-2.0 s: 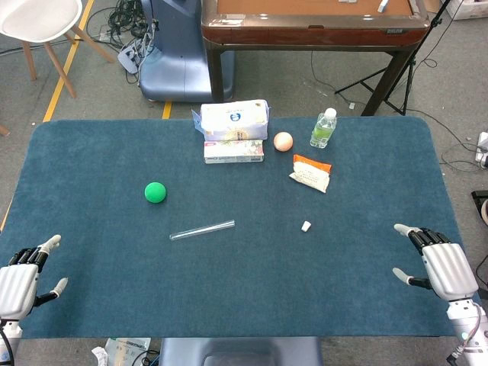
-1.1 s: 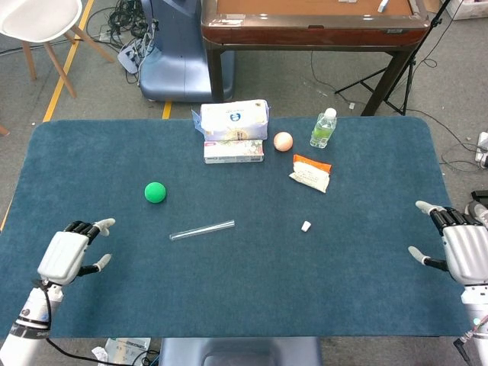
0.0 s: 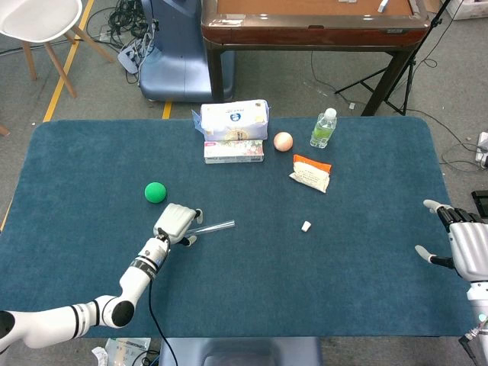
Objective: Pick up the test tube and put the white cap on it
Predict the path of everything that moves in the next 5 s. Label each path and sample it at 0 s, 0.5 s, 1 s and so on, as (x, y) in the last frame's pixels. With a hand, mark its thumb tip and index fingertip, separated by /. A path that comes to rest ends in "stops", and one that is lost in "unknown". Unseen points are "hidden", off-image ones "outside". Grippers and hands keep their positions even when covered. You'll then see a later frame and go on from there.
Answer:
clear glass test tube: (202, 230) (202, 230) (202, 228) (204, 231) (204, 232) (197, 234) (189, 236) (184, 239) stops
left robot hand: (195, 238)/(200, 222) (211, 233)/(209, 218) (207, 233)/(209, 221) (210, 236)/(211, 225) (210, 236)/(211, 225) (203, 239)/(205, 228) (195, 241)/(197, 231) (190, 244)/(191, 234) (190, 246)/(192, 235) stops
right robot hand: (416, 247)/(425, 202) (420, 247)/(429, 203) (422, 249)/(431, 204) (425, 250)/(433, 206) (419, 249)/(424, 207) (388, 238)/(381, 210) (354, 233)/(340, 217) (330, 229)/(318, 217) (322, 232)/(310, 221) (318, 235)/(307, 224) (316, 238)/(304, 226)

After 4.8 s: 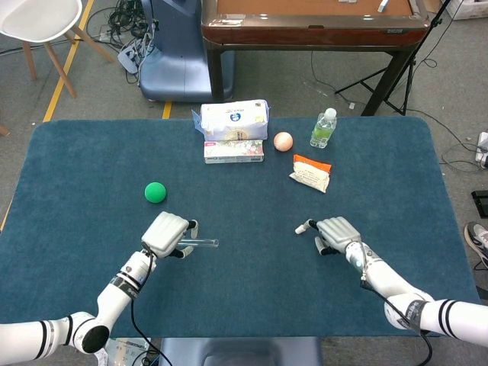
clear glass test tube: (185, 242) (184, 242) (183, 243) (182, 243) (181, 243) (181, 243) (181, 243) (182, 240) (196, 238) (216, 237) (221, 237)
small white cap: (300, 230) (297, 230) (297, 230) (297, 230) (297, 230) (297, 230) (297, 230) (294, 226) (276, 215) (257, 220) (248, 225)
left robot hand: (192, 248)/(194, 237) (191, 248)/(193, 237) (190, 248)/(192, 238) (189, 249)/(191, 238) (190, 249)/(191, 238) (189, 249)/(191, 238) (189, 248)/(191, 237) (190, 245)/(191, 234) (203, 243)/(204, 232) (219, 242)/(220, 231) (224, 243)/(225, 231)
right robot hand: (316, 238)/(304, 226) (316, 237)/(303, 225) (306, 236)/(299, 224) (297, 235)/(296, 223) (296, 234)/(296, 226) (297, 234)/(297, 226) (297, 234)/(297, 226) (292, 230)/(294, 222) (277, 220)/(277, 210) (258, 226)/(258, 215) (250, 230)/(248, 219)

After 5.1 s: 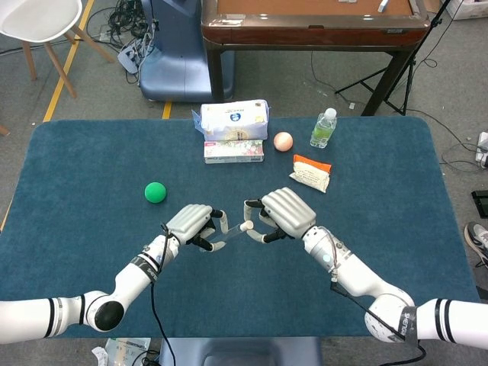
clear glass test tube: (222, 237) (221, 238) (222, 239) (221, 239) (219, 238) (207, 234) stops
small white cap: (246, 226) (243, 227) (242, 229) (242, 229) (239, 227) (236, 231) (239, 234) stops
left robot hand: (224, 243)/(225, 232) (226, 244)/(226, 233) (227, 245)/(227, 233) (226, 244)/(226, 233) (225, 243)/(225, 232) (211, 240)/(212, 230) (212, 239)/(214, 228) (214, 238)/(215, 228) (213, 237)/(217, 224) (193, 228)/(198, 207) (144, 231)/(147, 207)
right robot hand: (249, 231)/(247, 220) (246, 233)/(244, 222) (243, 233)/(242, 223) (244, 234)/(242, 223) (246, 230)/(234, 213) (265, 219)/(253, 197) (285, 216)/(273, 194) (296, 215)/(285, 193) (301, 213)/(291, 192) (323, 216)/(315, 195) (370, 221)/(364, 199)

